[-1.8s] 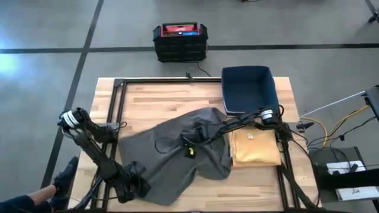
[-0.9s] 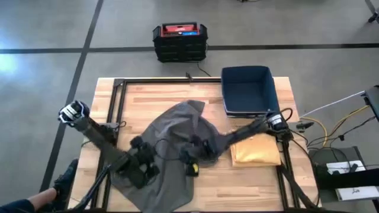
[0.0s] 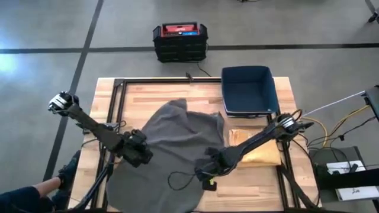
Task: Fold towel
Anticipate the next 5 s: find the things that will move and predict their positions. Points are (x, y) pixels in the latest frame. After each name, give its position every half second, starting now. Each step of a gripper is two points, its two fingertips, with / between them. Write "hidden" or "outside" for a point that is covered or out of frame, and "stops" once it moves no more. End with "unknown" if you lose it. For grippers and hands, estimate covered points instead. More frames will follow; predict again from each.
dark gray towel: (166, 161) (166, 161) (166, 162) (165, 164) (165, 164) (166, 162) (166, 160) (166, 158) (166, 157) (166, 151) (166, 150)
left gripper: (148, 149)/(144, 154) (154, 143)/(151, 149) (161, 140)/(157, 147) (168, 131)/(164, 141) (175, 110)/(173, 117) (171, 107)/(171, 109) (162, 107)/(162, 109) (156, 128)/(155, 131) (150, 150)/(147, 153) (154, 146)/(151, 152) (156, 132)/(153, 139)
right gripper: (201, 169)/(203, 172) (191, 154)/(193, 157) (188, 152)/(190, 155) (190, 158)/(192, 161) (189, 161)/(191, 164) (189, 162)/(191, 165) (190, 159)/(192, 162) (190, 146)/(192, 148) (190, 132)/(191, 135) (190, 126)/(192, 129) (191, 143)/(193, 147)

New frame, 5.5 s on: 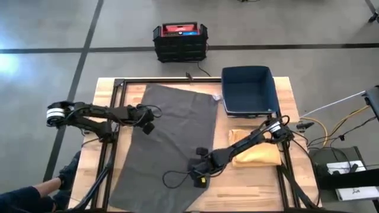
left gripper: (149, 120)/(149, 123) (146, 120)/(146, 123) (152, 124)/(151, 128) (163, 146)/(161, 150) (172, 159)/(170, 163) (171, 162)/(169, 165) (170, 164)/(168, 168) stops
right gripper: (193, 167)/(195, 170) (194, 158)/(196, 161) (196, 156)/(199, 161) (204, 175)/(208, 183) (199, 175)/(203, 185) (197, 176)/(201, 185) (195, 176)/(198, 185) (192, 178)/(195, 186) (190, 184)/(192, 189) (191, 187)/(192, 189) (211, 197)/(212, 199)

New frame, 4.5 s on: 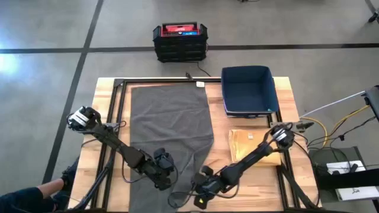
dark gray towel: (169, 147) (172, 150) (173, 151) (173, 151) (173, 151) (173, 151) (172, 151) (172, 152) (172, 154) (172, 158) (173, 154)
left gripper: (169, 167)/(167, 170) (169, 167)/(167, 170) (167, 176)/(162, 179) (163, 193)/(151, 198) (140, 212)/(129, 212) (135, 212)/(129, 212) (132, 212)/(130, 212) (132, 212)/(130, 212) (131, 212)/(129, 212) (132, 211)/(131, 212) (134, 184)/(132, 186)
right gripper: (191, 187)/(192, 189) (213, 198)/(214, 200) (221, 202)/(222, 206) (213, 207)/(217, 212) (211, 206)/(217, 212) (211, 206)/(215, 211) (212, 204)/(213, 206) (213, 202)/(215, 204) (217, 204)/(219, 206) (218, 204)/(220, 207) (208, 173)/(210, 175)

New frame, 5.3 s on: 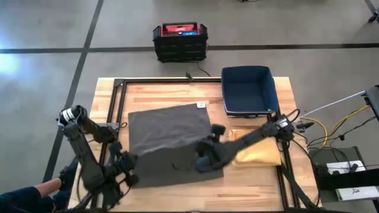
dark gray towel: (174, 147) (173, 143) (173, 141) (173, 140) (172, 139) (172, 138) (172, 138) (172, 138) (172, 138) (172, 138) (165, 131)
left gripper: (135, 157)/(133, 159) (132, 134)/(130, 136) (130, 127)/(129, 128) (131, 123)/(129, 125) (132, 119)/(130, 121) (133, 118)/(131, 121) (135, 120)/(131, 126) (139, 114)/(136, 120) (143, 109)/(140, 115) (144, 110)/(143, 114) (142, 103)/(142, 106)
right gripper: (200, 142)/(201, 144) (191, 118)/(192, 121) (191, 109)/(192, 111) (190, 107)/(192, 110) (189, 106)/(191, 109) (191, 111)/(193, 115) (197, 127)/(199, 133) (200, 139)/(202, 144) (201, 146)/(203, 150) stops

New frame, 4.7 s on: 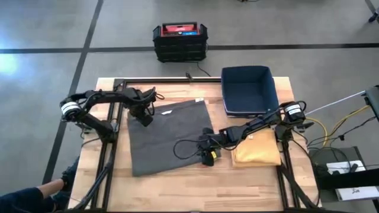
dark gray towel: (172, 138) (162, 128) (160, 125) (160, 125) (165, 129) (173, 139) (180, 150) (181, 151) stops
left gripper: (145, 110)/(144, 113) (142, 100)/(141, 103) (144, 98)/(143, 101) (148, 108)/(147, 113) (149, 142)/(147, 147) (149, 160)/(147, 164) (153, 172)/(150, 175) (143, 181)/(140, 184) (155, 172)/(150, 177) (159, 150)/(156, 155) (163, 129)/(162, 132)
right gripper: (201, 146)/(203, 150) (201, 146)/(203, 150) (201, 148)/(203, 151) (198, 146)/(200, 150) (201, 150)/(203, 154) (208, 162)/(210, 165) (214, 176)/(216, 179) (210, 180)/(213, 184) (205, 180)/(207, 184) (204, 172)/(206, 176) (203, 164)/(205, 168)

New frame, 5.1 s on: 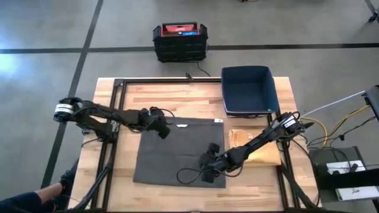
left gripper: (164, 124)/(163, 128) (154, 124)/(153, 128) (152, 124)/(150, 128) (153, 133)/(151, 137) (155, 150)/(152, 154) (158, 147)/(155, 151) (160, 131)/(159, 135) (158, 126)/(157, 130) (158, 124)/(156, 128) (159, 123)/(157, 127) (159, 122)/(158, 125)
right gripper: (203, 163)/(205, 166) (203, 163)/(205, 166) (204, 162)/(205, 166) (203, 156)/(205, 160) (200, 142)/(201, 146) (199, 137)/(200, 141) (200, 154)/(201, 159) (197, 158)/(199, 162) stops

